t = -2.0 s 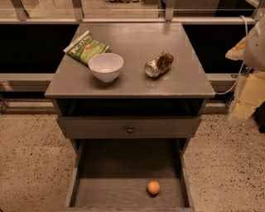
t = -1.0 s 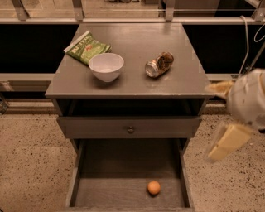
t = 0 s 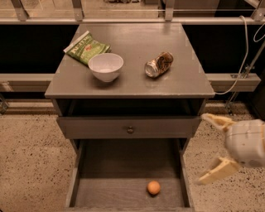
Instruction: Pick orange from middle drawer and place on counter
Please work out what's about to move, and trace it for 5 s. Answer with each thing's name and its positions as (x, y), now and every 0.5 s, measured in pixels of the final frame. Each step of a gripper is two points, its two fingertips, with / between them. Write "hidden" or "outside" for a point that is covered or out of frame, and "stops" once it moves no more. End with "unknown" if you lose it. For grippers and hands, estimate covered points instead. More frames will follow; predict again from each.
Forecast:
robot gripper: (202, 116)/(195, 182) (174, 141)/(175, 202) (164, 153)/(170, 210) (159, 158)/(166, 210) (157, 162)/(164, 210) (155, 166)/(162, 210) (157, 168)/(160, 202) (155, 168)/(158, 201) (152, 170)/(154, 202) (149, 174)/(152, 202) (147, 181)/(148, 195)

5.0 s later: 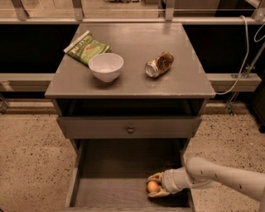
orange: (153, 187) (153, 180) (152, 164) (163, 133) (177, 110) (193, 91) (199, 85) (191, 77) (185, 74) (181, 77) (181, 76)
robot gripper: (147, 181)/(148, 195) (146, 173)/(148, 188) (144, 157)/(147, 173) (153, 127)/(158, 144) (167, 104)/(171, 121) (184, 84)/(185, 100) (190, 77)/(190, 93) (184, 69)/(182, 84) (180, 67)/(175, 81) (177, 70)/(172, 82) (176, 69)/(171, 81)

